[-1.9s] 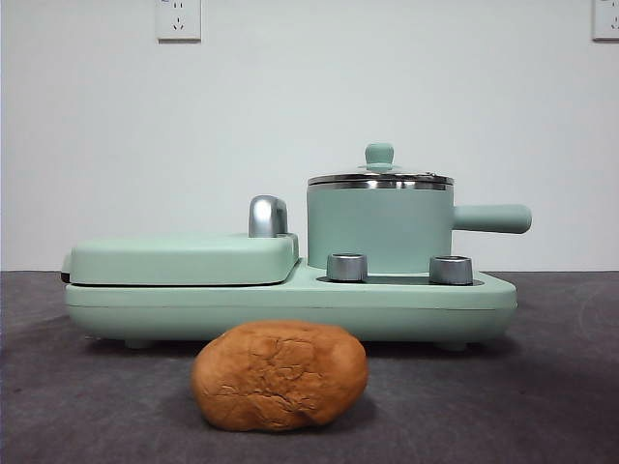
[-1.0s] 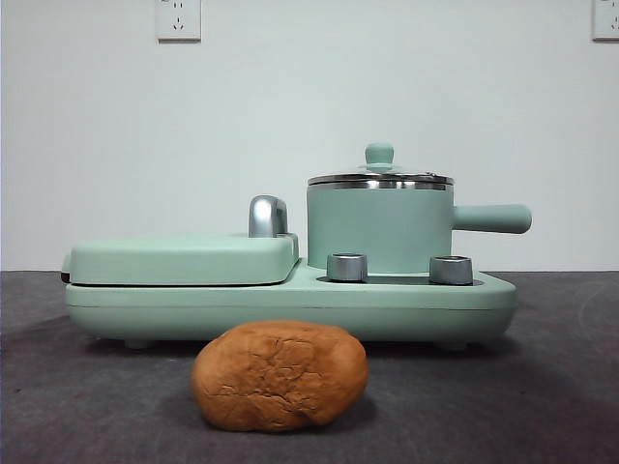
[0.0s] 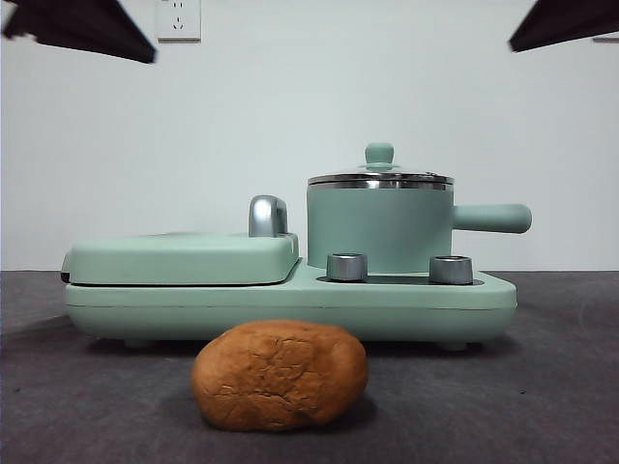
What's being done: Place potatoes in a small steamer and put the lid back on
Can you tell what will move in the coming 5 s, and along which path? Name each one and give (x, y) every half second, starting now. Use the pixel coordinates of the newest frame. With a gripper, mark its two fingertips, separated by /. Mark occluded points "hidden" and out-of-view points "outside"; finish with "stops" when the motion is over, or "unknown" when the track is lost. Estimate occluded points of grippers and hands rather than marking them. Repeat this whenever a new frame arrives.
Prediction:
glass lid with green knob: (380, 171) (380, 171) (380, 171) (380, 171) (380, 171) (380, 171) (380, 171) (381, 170) (381, 170) (380, 169) (366, 149)
left gripper: (152, 62)/(156, 54) (199, 60)/(213, 50) (243, 52)/(268, 38) (309, 78)/(333, 65) (354, 125)/(378, 115) (365, 152)/(394, 144) (369, 162)/(397, 157) (382, 163)/(398, 159) (386, 162)/(398, 160) (386, 162)/(398, 159) (370, 139)/(382, 136)
right gripper: (509, 43)/(514, 50) (471, 70)/(488, 75) (467, 72)/(492, 76) stops

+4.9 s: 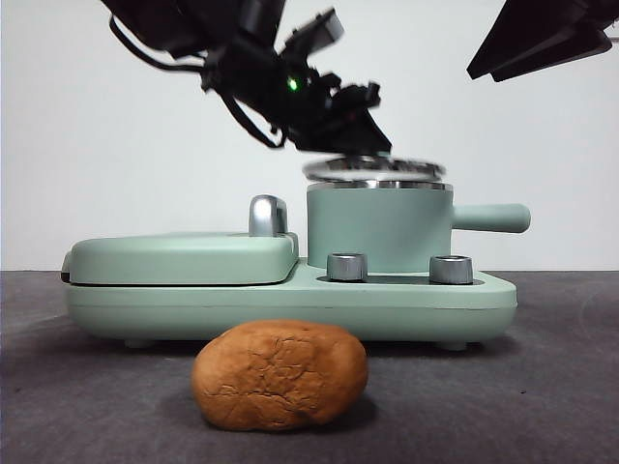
brown potato: (280, 375) (280, 375) (280, 375) (280, 375) (280, 375) (280, 375) (280, 375) (280, 339) (313, 130) (369, 0) (380, 88)
glass lid with green knob: (374, 161) (333, 102) (275, 51) (156, 53) (78, 55) (64, 51) (64, 51) (64, 51) (60, 53) stops
left gripper: (379, 153)/(391, 150) (337, 85)/(349, 82) (277, 28)/(291, 25) (164, 27)/(178, 23) (88, 29)/(104, 25) (74, 25)/(90, 22) (73, 25)/(90, 22) (73, 25)/(90, 22) (71, 27)/(87, 25) stops
right gripper: (468, 74)/(494, 79) (468, 74)/(494, 79) (465, 74)/(491, 79) (447, 70)/(472, 77) (375, 65)/(402, 79) (294, 181)/(333, 190) (275, 303)/(313, 293) (286, 330)/(318, 312) outside outside (375, 107)/(410, 102)

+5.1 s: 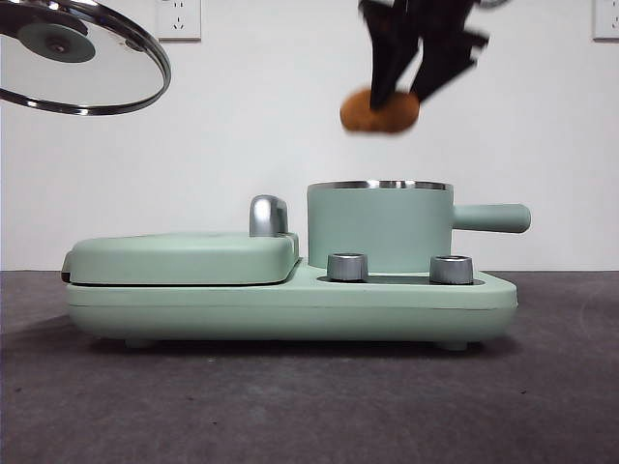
glass lid with green knob: (58, 54) (58, 54) (58, 54) (58, 54) (63, 52) (125, 29) (230, 78) (321, 101) (365, 131) (378, 160) (378, 168)
left gripper: (69, 29)/(85, 27) (69, 29)/(85, 27) (69, 29)/(85, 27) (69, 29)/(85, 27) (73, 28)/(90, 25) (136, 5)/(152, 2) (234, 54)/(248, 49) (325, 80)/(338, 76) (370, 117)/(381, 114) (383, 150)/(395, 147) (384, 159)/(396, 156)
right gripper: (375, 107)/(410, 102) (371, 179)/(402, 176) (362, 172)/(398, 177) (405, 45)/(447, 58) (506, 29)/(554, 42) (590, 55)/(617, 66) (609, 50)/(617, 61) outside outside outside outside

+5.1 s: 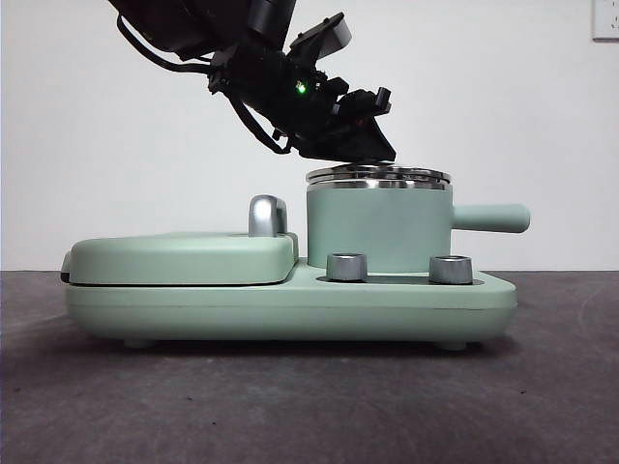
left gripper: (384, 160)/(396, 157) (384, 160)/(396, 158) (375, 161)/(402, 159) (364, 160)/(406, 153) (364, 139)/(405, 133) (340, 122)/(380, 109) outside (45, 53)/(49, 43) (26, 67)/(31, 57) outside outside

